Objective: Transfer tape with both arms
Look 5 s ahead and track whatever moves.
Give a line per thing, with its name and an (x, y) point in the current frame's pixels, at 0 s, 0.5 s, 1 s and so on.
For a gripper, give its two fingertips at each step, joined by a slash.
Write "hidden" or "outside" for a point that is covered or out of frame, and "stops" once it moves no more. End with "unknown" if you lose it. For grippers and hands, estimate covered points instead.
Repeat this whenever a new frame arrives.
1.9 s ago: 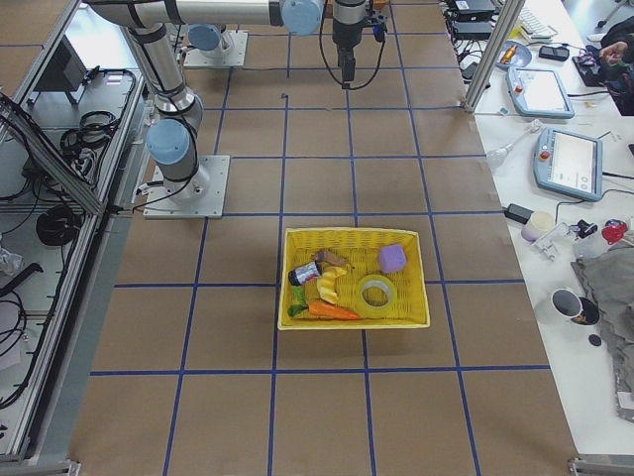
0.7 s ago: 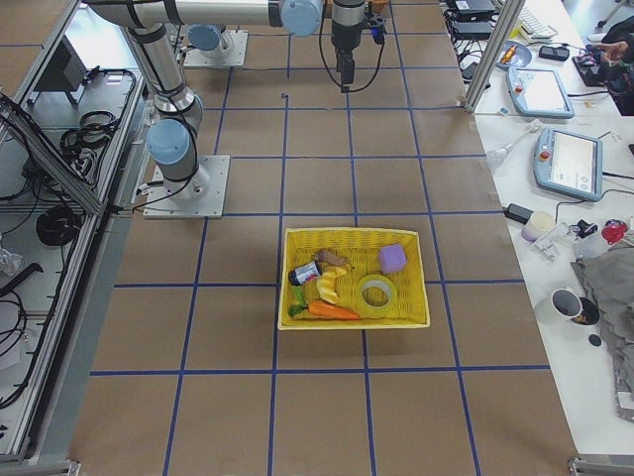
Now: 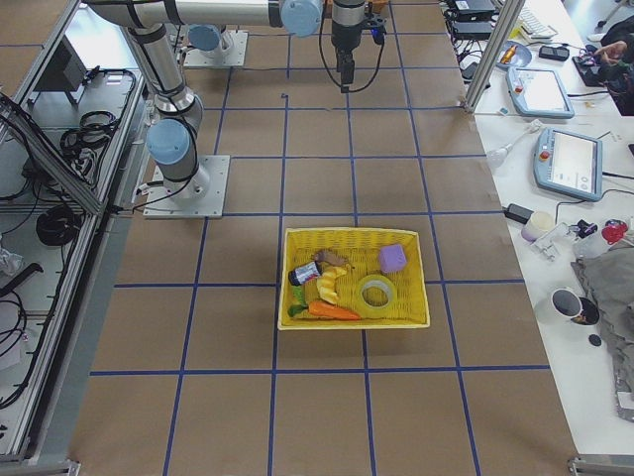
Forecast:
robot's right gripper: (340, 73)/(344, 92) (340, 73)/(344, 92) (339, 72)/(343, 91) (338, 73)/(343, 92) (338, 76)/(342, 95) (343, 91)/(346, 109) (348, 131)/(359, 152) (356, 204)/(380, 223) (352, 253)/(380, 270) (341, 279)/(364, 298) (341, 282)/(365, 299)

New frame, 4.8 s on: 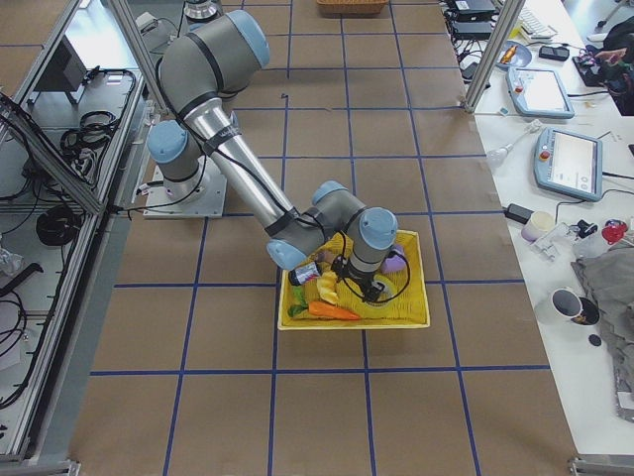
yellow tape roll: (375, 296) (376, 294) (377, 292) (377, 292) (376, 294) (375, 296) (380, 281) (381, 224) (380, 147) (363, 116) (340, 103)
robot's right gripper: (341, 282)/(364, 300) (343, 283)/(367, 299) (345, 282)/(369, 298) (348, 277)/(373, 291) (348, 280)/(374, 292) (352, 284)/(367, 291) (360, 274)/(366, 278) (370, 215)/(375, 220) (378, 126)/(380, 130) (362, 94)/(361, 98) (341, 89)/(340, 92)

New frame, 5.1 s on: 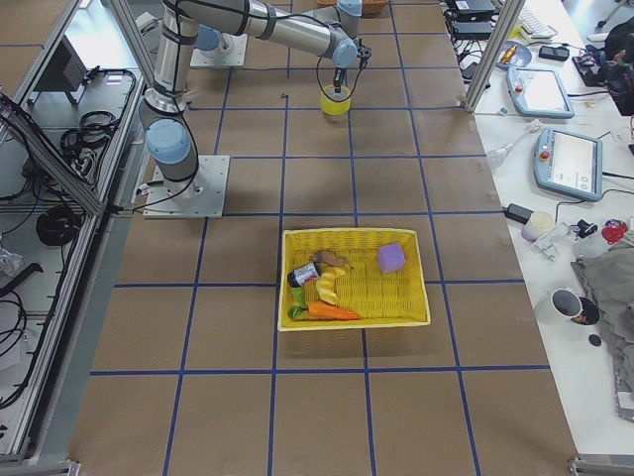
yellow tape roll: (335, 100) (331, 102) (328, 103) (328, 103) (328, 103) (328, 103) (328, 103) (328, 103) (331, 97) (344, 72) (356, 48)
robot's left gripper: outside outside outside outside outside (340, 44)/(343, 56) (330, 70)/(332, 83) (324, 83)/(326, 95) (325, 89)/(326, 97) (329, 88)/(329, 91) (349, 49)/(350, 52)
robot's right gripper: (339, 89)/(337, 92) (332, 88)/(330, 92) (332, 90)/(330, 95) (348, 76)/(341, 91) (356, 90)/(352, 108) (352, 94)/(353, 112) (342, 86)/(344, 103) (339, 79)/(342, 97) (337, 72)/(340, 90) stops

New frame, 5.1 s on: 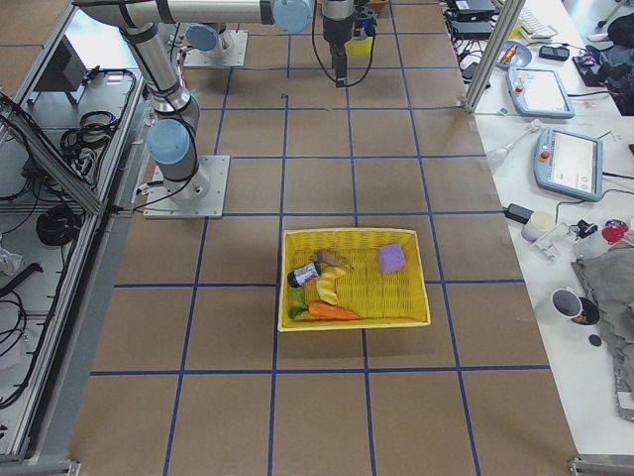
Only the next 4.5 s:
robot's left gripper: (355, 36)/(355, 39) outside/(359, 2) outside outside outside outside outside outside outside outside

